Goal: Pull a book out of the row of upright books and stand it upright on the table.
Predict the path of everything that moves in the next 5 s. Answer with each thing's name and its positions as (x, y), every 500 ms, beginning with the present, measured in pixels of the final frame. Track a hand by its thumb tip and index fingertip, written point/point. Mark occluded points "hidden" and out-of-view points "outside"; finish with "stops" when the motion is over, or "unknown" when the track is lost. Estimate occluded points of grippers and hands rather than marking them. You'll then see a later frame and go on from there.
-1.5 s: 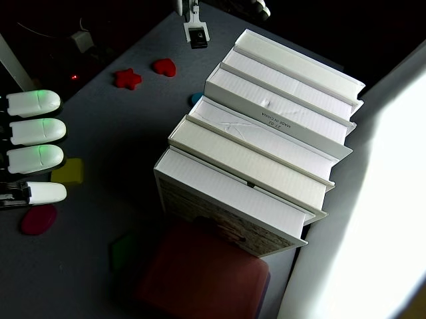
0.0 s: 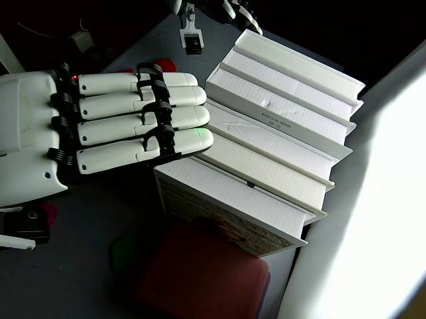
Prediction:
white book with dark portrait cover: (253, 154) (231, 144) (209, 134) (187, 122) (169, 112) (169, 112) (180, 106) (170, 115) (147, 114) (121, 104) (90, 98)
white book with stone wall photo cover: (225, 203) (224, 204) (223, 205) (223, 205) (225, 204) (225, 204) (225, 204) (224, 210) stops
cream hardcover book: (242, 174) (241, 175) (239, 176) (240, 176) (242, 175) (242, 175) (242, 175) (239, 183) (236, 186) stops
white book printed MADE IN CHINA: (269, 130) (269, 130) (269, 130) (269, 131) (270, 131) (270, 131) (278, 121) (278, 121) (275, 125) (271, 129) (269, 131)
white hardcover book: (281, 106) (281, 106) (281, 106) (281, 106) (281, 106) (281, 106) (287, 97) (288, 97) (286, 101) (282, 106) (281, 108)
left robot hand: (110, 159)/(213, 139) (95, 140)/(197, 109) (79, 121)/(181, 80) (63, 104)/(156, 61) (56, 95)/(130, 54) (84, 106)/(127, 71) (96, 119)/(164, 57) (100, 122)/(124, 76) (83, 111)/(91, 75) (53, 92)/(77, 54) (18, 74)/(41, 39)
right robot hand: (177, 14)/(232, 21) (177, 16)/(233, 23) (177, 19)/(234, 25) (178, 20)/(235, 25) (179, 19)/(236, 26) (180, 19)/(238, 27) (179, 22)/(236, 30) (180, 25)/(235, 32) (181, 28)/(236, 33) (181, 31)/(236, 33) (180, 30)/(235, 37)

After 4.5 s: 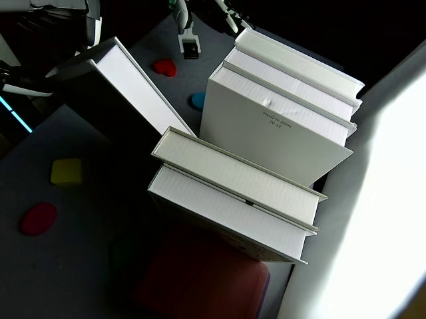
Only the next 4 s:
white book with dark portrait cover: (121, 104) (90, 98) (101, 104) (126, 103) (152, 99) (158, 97) stops
white book with stone wall photo cover: (224, 215) (223, 212) (231, 199) stops
cream hardcover book: (233, 185) (234, 184) (242, 165) (243, 162) (242, 164) stops
left robot hand: (53, 92)/(77, 54) (18, 74)/(41, 39) (48, 71)/(73, 48) (78, 71)/(123, 48) (104, 70)/(173, 43) (80, 81)/(159, 57) (42, 95)/(129, 76) (19, 135)/(106, 110) (8, 157)/(84, 128)
right robot hand: (181, 31)/(236, 33) (180, 30)/(235, 37) (181, 31)/(237, 38) (182, 33)/(239, 38) (183, 35)/(240, 37) (183, 27)/(247, 35) (183, 17)/(255, 33) (181, 3)/(263, 21) (181, 1)/(264, 13)

